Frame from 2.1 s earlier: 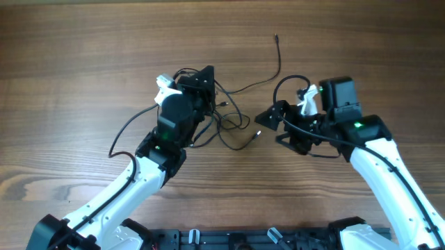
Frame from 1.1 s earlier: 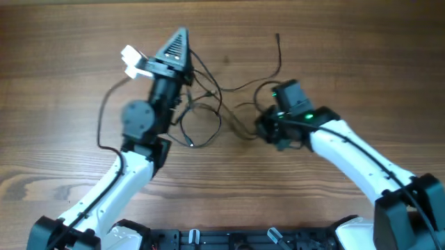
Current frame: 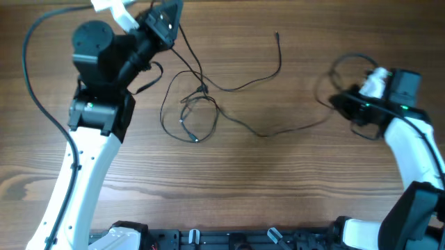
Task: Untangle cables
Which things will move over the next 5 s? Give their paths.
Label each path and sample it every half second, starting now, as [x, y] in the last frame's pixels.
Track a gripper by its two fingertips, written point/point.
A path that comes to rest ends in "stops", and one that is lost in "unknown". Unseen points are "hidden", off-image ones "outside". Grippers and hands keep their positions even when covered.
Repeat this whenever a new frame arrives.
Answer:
black cable (short): [192, 85] [193, 97] [201, 90] [207, 86] [211, 81] [268, 82] [394, 54] [441, 104] [439, 97] stops
black cable (kinked): [264, 115] [249, 111] [247, 109] [246, 108] [246, 106] stops
robot's left gripper: [181, 0]/[181, 0] [201, 44]/[201, 44] [208, 30]/[208, 30] [235, 37]/[235, 37] [204, 68]/[217, 58] [188, 101]/[213, 83] [190, 114]/[217, 95] stops
robot's right gripper: [327, 97]/[327, 97] [266, 95]/[289, 100] [248, 114]/[273, 96] [203, 92]/[222, 69] [233, 73]/[234, 73] [277, 70]/[277, 70] outside outside outside [381, 98]/[402, 121] [346, 135]/[369, 152]

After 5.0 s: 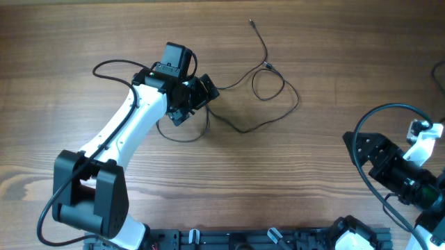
robot's left gripper: [190, 114]/[217, 95] [190, 114]/[217, 95] [190, 114]/[217, 95] [190, 114]/[217, 95] [183, 114]/[210, 97] [133, 122]/[170, 111] [122, 138]/[161, 128] stops
robot's right gripper: [346, 135]/[369, 152] [308, 169]/[335, 169] [302, 152]/[333, 153] [286, 116]/[305, 137] [242, 132]/[264, 149] [230, 140]/[255, 152] [262, 145]/[290, 157] [262, 142]/[286, 160] [248, 127]/[266, 152] [241, 120]/[257, 145] [249, 122]/[250, 124]

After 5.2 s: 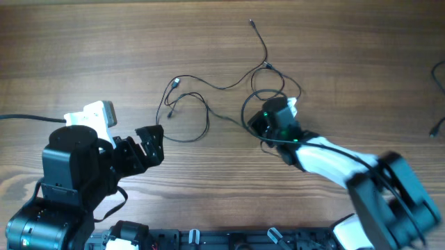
black cable (kinked): [249, 102] [295, 106] [301, 107] [307, 109] [313, 96] [328, 74] [356, 49] [410, 17] [356, 17] [354, 17] [369, 24]
robot's right gripper: [254, 118]/[254, 118] [289, 115]/[289, 115] [314, 115]/[314, 115] [319, 108]/[319, 108] [319, 87]/[319, 87] [342, 49]/[342, 49] [380, 10]/[380, 10] [403, 3]/[403, 3] [340, 15]/[340, 15] outside [394, 12]/[419, 25]

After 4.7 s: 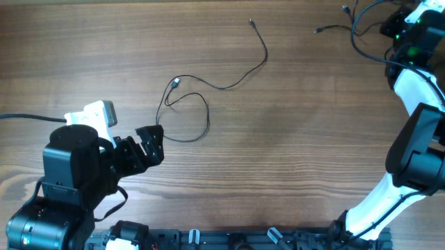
black cable (kinked): [367, 18] [369, 27] [372, 37] [374, 46] stops
robot's right gripper: [406, 5]/[406, 5] [392, 23]/[423, 39] [415, 27]/outside [328, 136]/[362, 142] [316, 179]/[354, 171] [324, 200]/[366, 186] [319, 184]/[358, 174] [266, 135]/[282, 136] [211, 109]/[222, 123] [194, 76]/[213, 97] [160, 81]/[182, 101]

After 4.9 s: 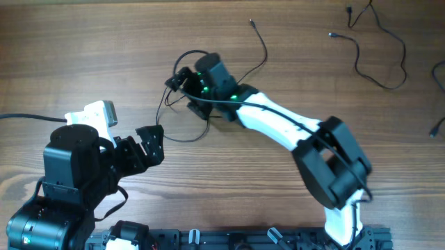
black cable (long, looped): [206, 93] [230, 93] [254, 93] [278, 93] [352, 113] [384, 131] [369, 128] [362, 126] [362, 142] [364, 151] [367, 151]
robot's right gripper: [166, 83]/[187, 104] [158, 77]/[179, 89] [176, 88]/[176, 88] [264, 84]/[264, 84] [403, 108]/[403, 108] [379, 108]/[380, 109] [353, 117]/[353, 117] [363, 94]/[363, 94] [376, 122]/[379, 124] [362, 100]/[394, 126] [354, 150]/[393, 169]

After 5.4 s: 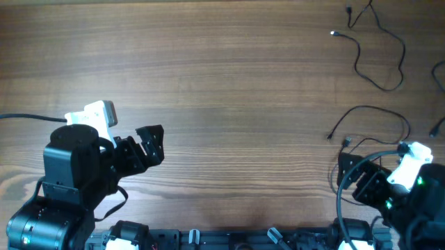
black cable (long, looped): [367, 151] [364, 149] [357, 133] [352, 115] stops
robot's right gripper: [341, 154]/[376, 171] [347, 138]/[360, 171] [347, 107]/[347, 108] [342, 93]/[358, 121] [352, 110]/[377, 130] [309, 160]/[323, 167] [329, 149]/[338, 168] [340, 132]/[351, 147] [342, 123]/[349, 129] [345, 119]/[345, 123] [336, 121]/[335, 132]

